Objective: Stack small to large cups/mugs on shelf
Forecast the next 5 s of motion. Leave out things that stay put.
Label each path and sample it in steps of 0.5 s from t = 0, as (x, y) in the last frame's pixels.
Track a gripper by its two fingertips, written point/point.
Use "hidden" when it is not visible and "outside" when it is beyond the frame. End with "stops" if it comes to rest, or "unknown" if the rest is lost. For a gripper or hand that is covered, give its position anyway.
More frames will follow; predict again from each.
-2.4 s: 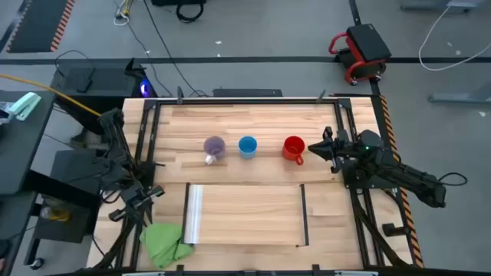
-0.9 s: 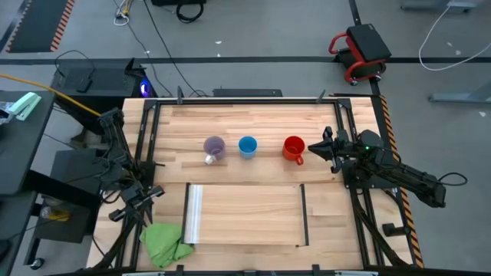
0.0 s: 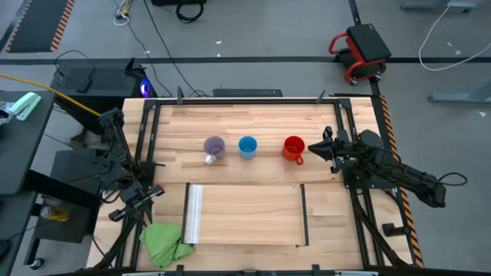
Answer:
robot's left gripper: (150, 225)/(147, 227) (138, 210)/(135, 213) (173, 165)/(172, 168) (173, 164)/(172, 166) (164, 136)/(164, 137) (144, 108)/(144, 110) (133, 88)/(136, 90) (138, 94)/(140, 96) (150, 129)/(150, 133) (165, 112)/(167, 114) (157, 71)/(159, 71)
robot's right gripper: (308, 148)/(308, 146) (308, 148)/(308, 146) (308, 148)/(308, 146) (318, 132)/(317, 131) (329, 120)/(327, 120) (337, 114)/(336, 113) (325, 111)/(325, 111) (316, 111)/(316, 110) stops

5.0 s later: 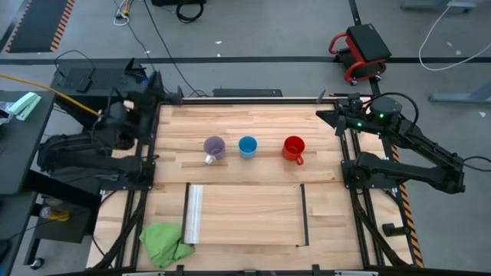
robot's left gripper: (157, 71)/(159, 71) (188, 80)/(189, 81) (190, 114)/(191, 114) (198, 127)/(200, 129) (207, 133)/(211, 138) (209, 135)/(213, 139) stops
robot's right gripper: (314, 113)/(315, 112) (314, 114)/(314, 114) (312, 122)/(313, 121) (312, 128)/(312, 128) (309, 131)/(310, 130) stops

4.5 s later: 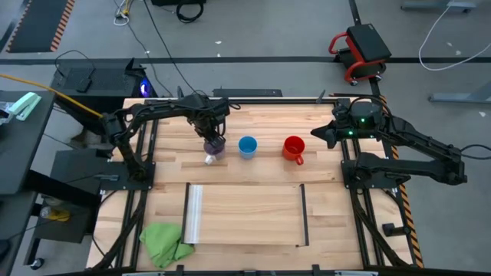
purple mug with white handle: (214, 149) (214, 148) (216, 146) (217, 137) (220, 148) (222, 159) (225, 170) (220, 184) (215, 198) (212, 209) (213, 209)
robot's left gripper: (209, 138)/(212, 141) (209, 137)/(211, 139) (210, 138)/(210, 138) (211, 129)/(211, 129) (211, 119)/(211, 119) (216, 140)/(217, 141) (216, 162)/(216, 162) (211, 184)/(211, 184) (202, 197)/(202, 198) stops

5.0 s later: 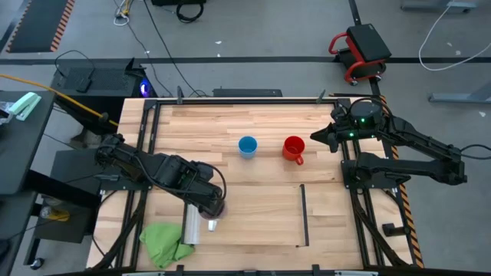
robot's left gripper: (202, 199)/(203, 199) (199, 207)/(199, 207) (200, 206)/(200, 207) (200, 206)/(201, 207) (200, 206)/(202, 207) (200, 206)/(204, 208) (200, 199)/(204, 201) (201, 178)/(205, 180) (203, 152)/(207, 155) (198, 120)/(201, 123) (185, 117)/(187, 120)
robot's right gripper: (309, 137)/(310, 135) (309, 137)/(310, 135) (309, 137)/(310, 135) (309, 137)/(310, 135) (309, 137)/(310, 135) (309, 137)/(310, 135) (309, 137)/(310, 135) (309, 137)/(310, 135) (304, 136)/(305, 134) (291, 115)/(293, 113) (271, 111)/(274, 109)

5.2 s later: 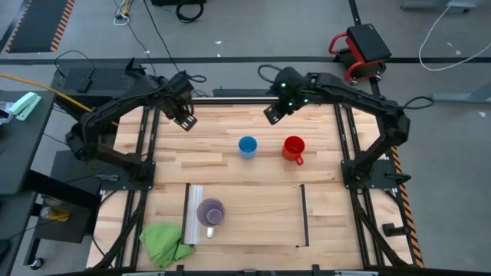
blue cup: (247, 147) (247, 147) (247, 147) (247, 147) (247, 147) (247, 147) (247, 144) (248, 141) (250, 142) (254, 167) (255, 190)
robot's left gripper: (183, 118)/(185, 120) (181, 127)/(183, 129) (185, 130)/(188, 132) (187, 129)/(189, 131) stops
robot's right gripper: (268, 116)/(271, 114) (260, 130)/(262, 128) (256, 138)/(259, 135) (253, 140)/(255, 138) (253, 140)/(255, 138) (252, 143)/(255, 140) (254, 141)/(254, 140) (252, 141)/(252, 140) (261, 128)/(261, 128) (260, 158)/(260, 158) (264, 185)/(264, 185)

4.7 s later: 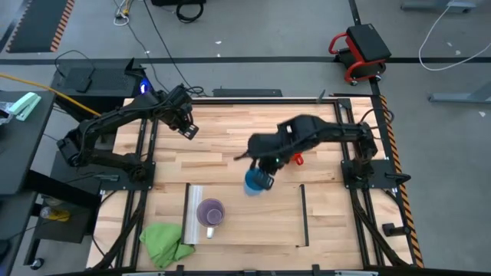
blue cup: (255, 182) (255, 196) (255, 208) (255, 210) (255, 212) (253, 211) (252, 211) stops
robot's right gripper: (262, 171)/(262, 171) (261, 193)/(261, 193) (260, 196)/(260, 196) (258, 199)/(258, 199) (258, 200)/(258, 200) (256, 197)/(256, 197) (257, 198)/(257, 198) (254, 200)/(254, 198) (253, 202)/(254, 199) (253, 201)/(253, 198) (254, 196)/(254, 191)

